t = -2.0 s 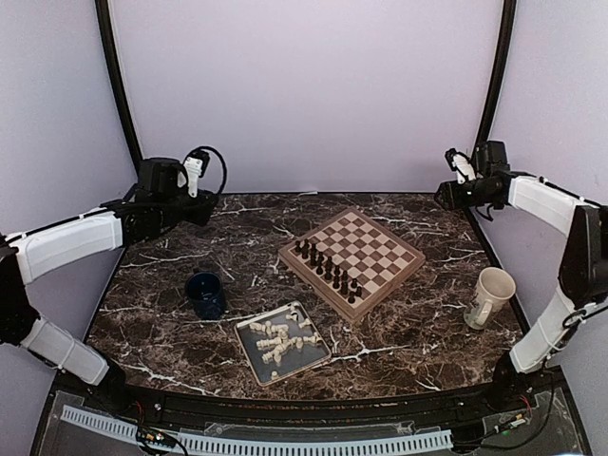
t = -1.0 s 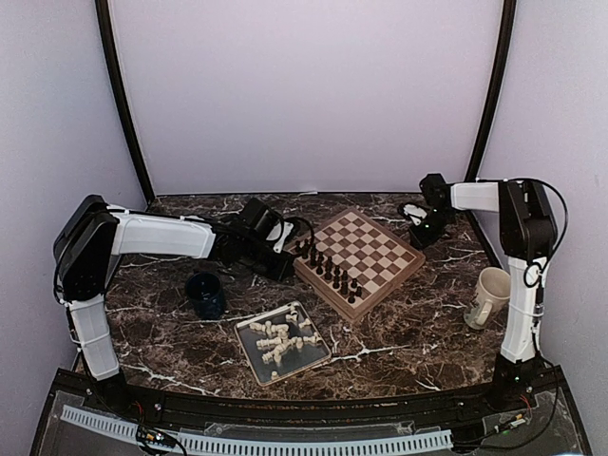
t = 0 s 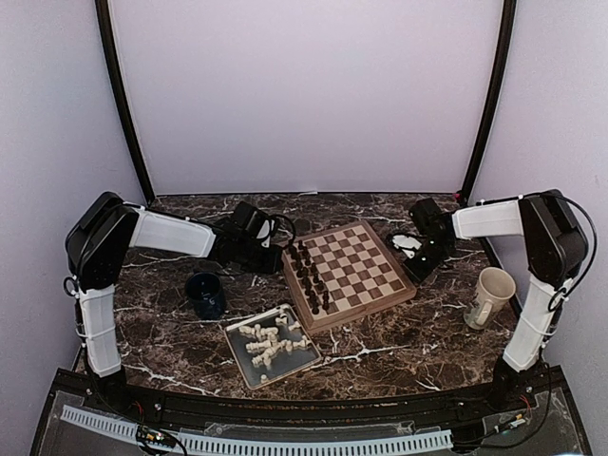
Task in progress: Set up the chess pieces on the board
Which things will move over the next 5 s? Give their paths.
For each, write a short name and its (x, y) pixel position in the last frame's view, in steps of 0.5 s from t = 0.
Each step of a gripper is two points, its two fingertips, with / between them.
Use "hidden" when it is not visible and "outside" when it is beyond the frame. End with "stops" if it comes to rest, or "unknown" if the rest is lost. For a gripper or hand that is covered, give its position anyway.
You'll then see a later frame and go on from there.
white chess bishop: (256, 347) (246, 351) (246, 351) (246, 351) (246, 351) (247, 351) (248, 351) (248, 351) (255, 348) (268, 342) (301, 323)
robot's left gripper: (282, 267)/(283, 267) (282, 264)/(283, 264) (267, 255)/(273, 257) (253, 314)/(261, 324) (257, 339)/(263, 348) (260, 339)/(264, 346) (267, 337)/(270, 342) (267, 337)/(271, 344) (270, 337)/(272, 341) (280, 333)/(283, 337) (299, 318)/(301, 322)
robot's right gripper: (407, 279)/(409, 277) (409, 294)/(411, 292) (416, 290)/(421, 285) (402, 262)/(409, 252) (400, 272)/(407, 262) (401, 272)/(408, 262) (402, 273)/(408, 263) (402, 273)/(408, 263) (402, 273)/(409, 263) (401, 273)/(407, 263) (398, 277)/(403, 267)

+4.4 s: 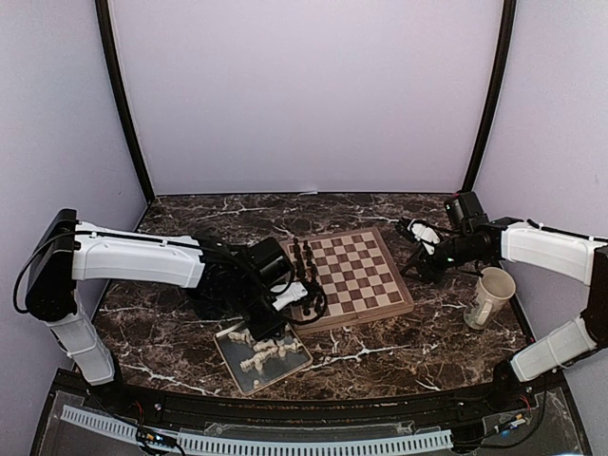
white chess bishop: (263, 345) (297, 326) (318, 310) hidden hidden (361, 291) (361, 291) (361, 291) (362, 286) (383, 275) (385, 275)
robot's left gripper: (279, 333)/(282, 337) (297, 319)/(299, 323) (328, 293)/(331, 297) (359, 280)/(361, 283) (361, 283)/(365, 290) (348, 262)/(358, 276) (262, 212)/(277, 220) stops
robot's right gripper: (401, 273)/(408, 263) (398, 277)/(403, 266) (400, 276)/(406, 267) (416, 260)/(424, 252) (416, 262)/(424, 254) (403, 266)/(410, 257) (363, 277)/(367, 267) (356, 292)/(359, 283) (360, 284)/(362, 280) (383, 272)/(385, 269) (383, 271)/(385, 269)

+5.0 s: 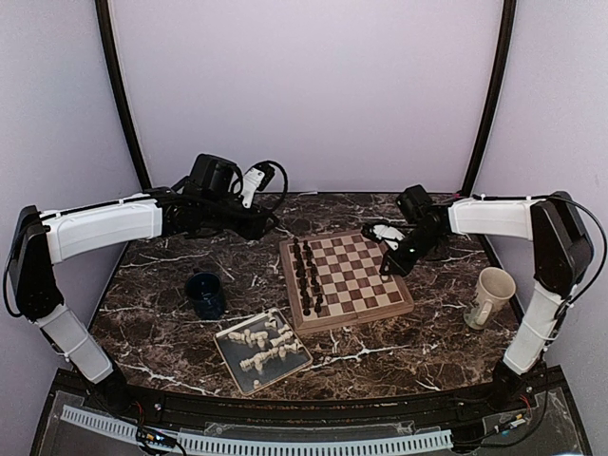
white chess pawn: (282, 352) (282, 352) (282, 352) (282, 352) (282, 352) (282, 352) (282, 352) (282, 352) (279, 351) (292, 344) hidden
robot's left gripper: (263, 215)/(277, 222) (264, 215)/(278, 223) (265, 217)/(279, 225) (276, 242)/(287, 251) (238, 258)/(250, 265) (218, 201)/(230, 201) (207, 193)/(219, 193) (208, 194)/(220, 194) stops
robot's right gripper: (383, 272)/(385, 269) (384, 277)/(388, 270) (385, 276)/(391, 268) (391, 253)/(398, 241) (340, 291)/(341, 281) (293, 337)/(292, 327) (286, 354)/(284, 343) (284, 355)/(282, 348) (280, 355)/(279, 351) (293, 348)/(292, 344) (367, 289)/(368, 285)

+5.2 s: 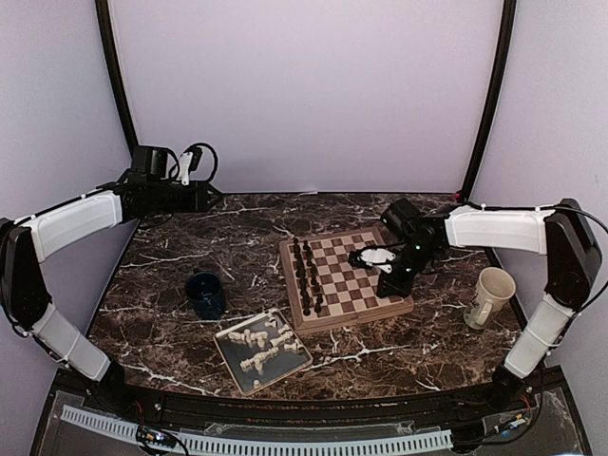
small white chess piece: (258, 365) (258, 365) (258, 365) (258, 365) (258, 365) (258, 365) (258, 365) (259, 365) (266, 348) (289, 318) (349, 261)
robot's right gripper: (379, 295)/(380, 291) (383, 298)/(385, 293) (368, 282)/(373, 269) (293, 312)/(293, 300) (263, 360)/(260, 344) (261, 367)/(259, 354) (256, 366)/(254, 357) (256, 366)/(255, 361) (251, 363)/(250, 359) (286, 313)/(286, 309) (357, 255)/(359, 251)

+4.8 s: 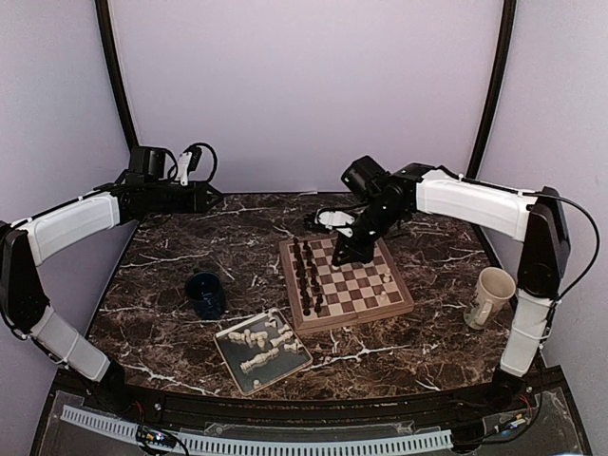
small white chess piece: (335, 266) (369, 253) (372, 254) (392, 280) (397, 293) stops
robot's left gripper: (211, 198)/(223, 197) (211, 198)/(223, 198) (212, 198)/(223, 198) (212, 198)/(223, 198) (212, 199)/(223, 198) (212, 199)/(223, 199) (233, 209)/(243, 210) (252, 299)/(260, 306) (243, 327)/(250, 337) stops
robot's right gripper: (334, 264)/(335, 260) (369, 250)/(371, 247) (372, 251)/(374, 248) (392, 258)/(394, 255) (397, 289)/(399, 286) (392, 294)/(395, 288) (395, 272)/(401, 261) stops

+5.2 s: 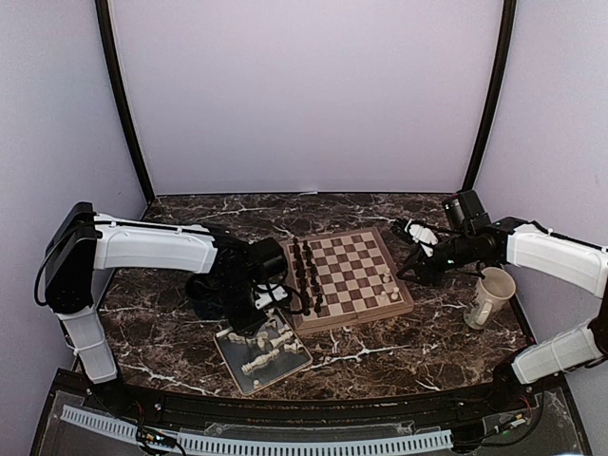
white chess knight: (248, 336) (248, 336) (248, 336) (250, 333) (251, 331) (252, 327) (259, 306) (267, 283) (268, 275) (269, 268) (279, 245)
robot's left gripper: (246, 328)/(252, 336) (245, 325)/(252, 335) (245, 329)/(249, 336) (247, 327)/(250, 332) (253, 322)/(256, 326) (258, 321)/(261, 324) (264, 310)/(267, 311) (261, 276)/(263, 277) (261, 268)/(262, 267) (260, 268)/(262, 267) (274, 238)/(277, 238)
robot's right gripper: (399, 275)/(404, 264) (398, 277)/(404, 266) (398, 278)/(404, 267) (395, 278)/(400, 268) (369, 274)/(372, 265) (338, 285)/(340, 274) (330, 291)/(332, 280) (288, 296)/(289, 283) (269, 288)/(270, 277) (263, 283)/(263, 280) (308, 305)/(308, 301)

